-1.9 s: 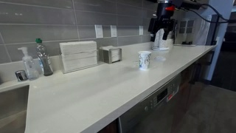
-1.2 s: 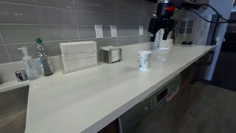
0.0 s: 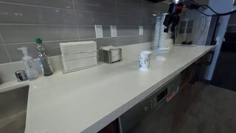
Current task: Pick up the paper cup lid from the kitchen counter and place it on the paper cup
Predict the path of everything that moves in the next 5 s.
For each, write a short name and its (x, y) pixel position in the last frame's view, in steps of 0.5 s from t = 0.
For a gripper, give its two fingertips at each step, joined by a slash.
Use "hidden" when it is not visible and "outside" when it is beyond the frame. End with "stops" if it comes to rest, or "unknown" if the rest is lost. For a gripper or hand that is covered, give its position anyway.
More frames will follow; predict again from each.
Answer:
gripper: (172, 32)/(166, 33) (177, 41)/(170, 42) (173, 45)/(166, 46) (173, 45)/(165, 46) (169, 47)/(162, 49) (167, 52)/(161, 54) (165, 55)/(160, 57) (164, 56)/(159, 58) stops

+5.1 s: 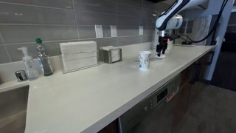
white plastic cup lid: (160, 56) (160, 51) (161, 47) (159, 45) (156, 44) (154, 43) (151, 43) (148, 47) (147, 50) (146, 52) (145, 51)
gripper: (163, 54)/(159, 56) (163, 49)/(159, 51) (164, 45)/(160, 46) (163, 42)/(159, 44) (159, 41)/(154, 43) (157, 40)/(151, 41) (155, 40)/(149, 42) (152, 45)/(146, 47) (151, 48)/(146, 50) (150, 49)/(144, 52) (148, 48)/(143, 51)

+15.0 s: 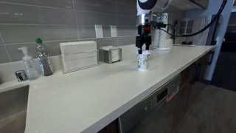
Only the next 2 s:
gripper: (147, 52)/(141, 54) (146, 51)/(140, 53) (145, 48)/(139, 50) (146, 43)/(140, 44) (161, 30)/(154, 31)

